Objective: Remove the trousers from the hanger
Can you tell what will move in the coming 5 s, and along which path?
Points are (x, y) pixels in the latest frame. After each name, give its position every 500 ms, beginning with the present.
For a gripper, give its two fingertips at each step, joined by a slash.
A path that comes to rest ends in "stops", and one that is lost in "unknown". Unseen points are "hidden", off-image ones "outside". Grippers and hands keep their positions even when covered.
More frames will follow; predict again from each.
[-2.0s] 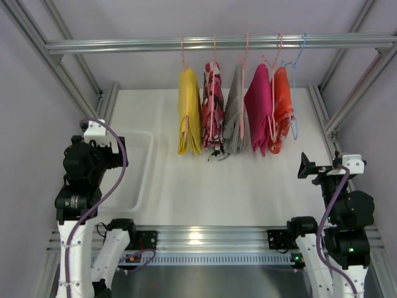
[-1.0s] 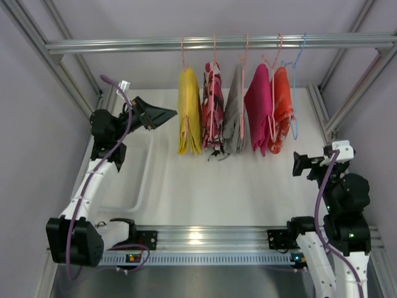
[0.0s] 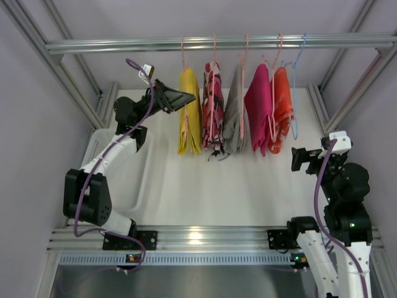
yellow trousers: (189, 112) (189, 101) (193, 94) (186, 101) (175, 121) (171, 125) (176, 121) (171, 118) (175, 127) (178, 128) (182, 106)
pink wire hanger: (185, 91) (185, 89) (187, 80) (177, 95) (169, 122) (166, 127) (166, 122) (165, 120) (168, 121) (170, 119) (172, 95)
robot's left gripper: (195, 97)/(194, 95) (195, 97)/(195, 97) (197, 88)/(197, 88) (187, 107)/(187, 107) (178, 133)/(178, 133) (177, 136)/(177, 136) (177, 131)/(177, 131) (177, 128)/(177, 128) (157, 124)/(166, 132) (130, 149)/(153, 160) (143, 156)/(162, 175)
robot's right gripper: (293, 147)/(323, 143) (293, 147)/(322, 142) (289, 147)/(317, 141) (279, 140)/(305, 130) (237, 120)/(250, 107) (189, 113)/(196, 110) (167, 113)/(173, 111) (153, 114)/(155, 114) (154, 113)/(154, 113) (158, 112)/(158, 112) (159, 87)/(159, 88)

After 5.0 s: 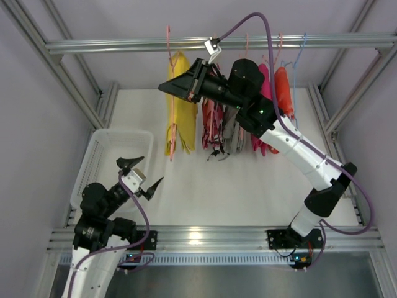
yellow trousers: (182, 104) (189, 106) (188, 105) (188, 106) (187, 111) (188, 105) (190, 105) (190, 107) (188, 108) (180, 119) (166, 114)
pink wire hanger: (172, 93) (177, 88) (177, 88) (177, 89) (176, 94) (178, 87) (179, 85) (179, 86) (182, 90) (195, 111) (187, 110)
robot's left gripper: (145, 157)/(163, 176) (154, 149)/(171, 166) (168, 142)/(185, 159) (157, 131)/(179, 145) (162, 128)/(183, 144) (159, 138)/(179, 154) (164, 138)/(183, 153) (166, 128)/(184, 140) (173, 128)/(174, 129) (161, 115)/(163, 115) (142, 72)/(144, 72)
robot's right gripper: (159, 87)/(160, 87) (164, 81)/(164, 81) (164, 80)/(164, 81) (164, 82)/(164, 82) (164, 88)/(164, 88) (166, 79)/(166, 79) (167, 78)/(167, 78) (166, 79)/(167, 80) (169, 79)/(169, 79) (185, 112)/(185, 112) (178, 115)/(178, 115)

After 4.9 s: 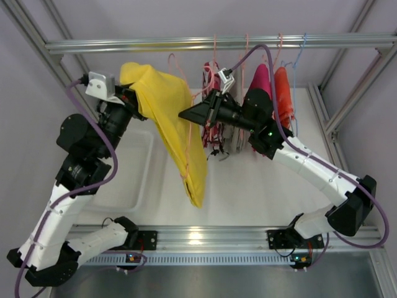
yellow trousers: (174, 121) (121, 78) (67, 96) (59, 142) (64, 157) (80, 168) (99, 173) (112, 176) (116, 170) (119, 165) (127, 168)
pink wire hanger: (188, 109) (179, 118) (177, 121) (176, 122) (176, 123) (175, 124) (175, 123) (176, 123) (178, 121) (181, 119) (184, 117)
robot's left gripper: (148, 80)/(150, 81) (98, 35)/(101, 36) outside (3, 109)/(7, 109) (31, 127)/(34, 126) (21, 120)/(24, 120) (96, 123)/(97, 124) (83, 126)/(84, 127) (68, 128)/(70, 129) (87, 117)/(88, 117) (119, 169)/(121, 169)
robot's right gripper: (179, 114)/(180, 114) (174, 122)/(175, 122) (174, 129)/(174, 129) (173, 131)/(173, 131) (173, 132)/(174, 132) (172, 132)/(172, 132) (173, 131)/(173, 131) (174, 130)/(174, 130) (176, 128)/(177, 128) (179, 126)/(179, 126) (183, 125)/(183, 125)

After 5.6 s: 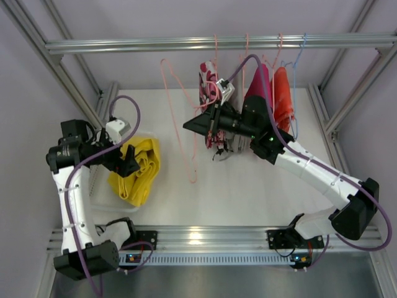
pink wire hanger: (187, 115) (185, 111) (176, 118) (175, 119) (172, 124) (164, 112) (171, 83) (169, 84) (169, 85) stops
robot's left gripper: (123, 155)/(140, 167) (135, 135)/(145, 143) (157, 134)/(168, 146) (163, 134)/(175, 143) (169, 139)/(169, 139) (161, 134)/(161, 134) (171, 97)/(171, 97) (171, 100)/(171, 100) (146, 101)/(168, 100) (191, 105)/(202, 111) (217, 101)/(225, 102)
robot's right gripper: (184, 124)/(184, 124) (183, 119)/(183, 118) (168, 121)/(169, 121) (169, 120)/(169, 120) (167, 120)/(170, 121) (181, 123)/(200, 120) (201, 126)/(219, 109) (214, 115)/(233, 103) (221, 114)/(240, 102) (250, 104)/(271, 96) (258, 101)/(278, 96)

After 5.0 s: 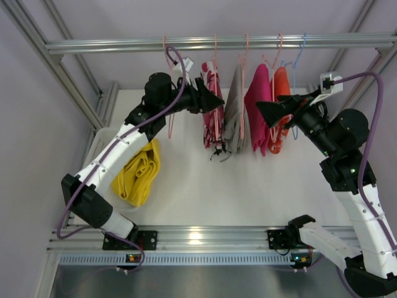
pink camouflage trousers: (213, 107) (215, 108) (219, 110) (212, 113) (205, 117) (203, 123) (208, 123) (221, 115) (230, 110) (234, 107) (236, 110)
pink wire hanger: (216, 89) (216, 87) (217, 84) (207, 80) (197, 87) (191, 95) (196, 102) (212, 103) (222, 97) (229, 91) (236, 87)
robot's left gripper: (215, 102)/(224, 102) (223, 101)/(224, 101) (219, 95)/(219, 95) (205, 85)/(205, 85) (194, 98)/(194, 98) (188, 107)/(189, 107) (182, 106)/(196, 112) (146, 124)/(167, 148) (175, 139)/(187, 165) (199, 139)/(210, 165) (207, 128)/(220, 152)
robot's right gripper: (258, 101)/(278, 96) (256, 103)/(276, 97) (251, 106)/(268, 99) (242, 102)/(255, 96) (204, 98)/(209, 95) (182, 85)/(187, 86) (178, 89)/(178, 89) (196, 98)/(196, 98) (200, 94)/(201, 93) (209, 84)/(209, 84) (208, 87)/(208, 86)

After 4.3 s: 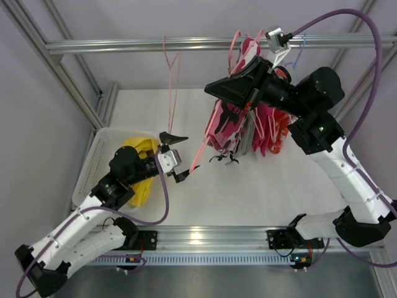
pink camouflage trousers: (233, 106) (235, 109) (237, 110) (218, 104) (200, 98) (189, 84) (170, 78) (120, 95) (81, 117) (69, 134) (72, 144)
pink wire hanger: (226, 93) (233, 89) (239, 86) (226, 96) (213, 106) (209, 114) (211, 122) (212, 125) (211, 125) (207, 125) (203, 126)
robot's left gripper: (189, 139)/(199, 165) (204, 132)/(217, 157) (212, 134)/(216, 140) (193, 112)/(195, 113) (181, 78)/(183, 79) (159, 16)/(161, 18) outside outside outside outside outside
robot's right gripper: (206, 87)/(206, 87) (207, 87)/(207, 86) (213, 87)/(213, 86) (216, 104)/(216, 103) (198, 101)/(198, 101) (198, 113)/(199, 113) (196, 134)/(196, 134) (197, 138)/(197, 138) (197, 138)/(197, 138) (192, 137)/(192, 137) (188, 138)/(188, 137)

